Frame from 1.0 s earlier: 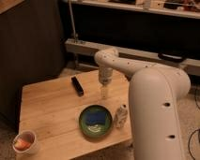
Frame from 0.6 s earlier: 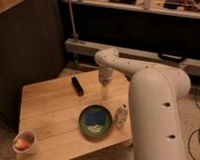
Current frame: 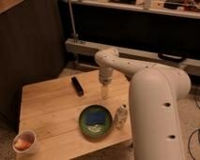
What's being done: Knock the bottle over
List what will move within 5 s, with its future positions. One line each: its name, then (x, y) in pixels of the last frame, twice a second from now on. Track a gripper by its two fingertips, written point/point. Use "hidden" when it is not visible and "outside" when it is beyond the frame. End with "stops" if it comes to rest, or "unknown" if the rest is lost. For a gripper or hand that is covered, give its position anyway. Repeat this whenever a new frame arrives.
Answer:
robot's right gripper: (103, 99)/(102, 84) (103, 99)/(102, 84) (103, 99)/(102, 84) (103, 99)/(102, 84) (114, 95)/(114, 81) (131, 94)/(132, 84) (140, 101)/(140, 99) (132, 111)/(132, 110) (136, 116)/(137, 115) (138, 120)/(138, 119) (135, 126)/(135, 124)

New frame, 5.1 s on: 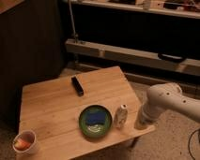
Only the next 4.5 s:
white labeled bottle: (121, 117) (121, 117) (121, 117) (121, 117) (121, 117) (121, 117) (120, 116) (118, 112) (121, 103) hidden
robot's right gripper: (135, 126)/(134, 125) (130, 126)/(130, 125) (128, 126)/(127, 125) (123, 125)/(123, 124) (123, 124)/(123, 122) (123, 122)/(123, 121) (122, 117)/(122, 115) (117, 111)/(117, 109) (112, 109)/(111, 108) (111, 111)/(110, 109)

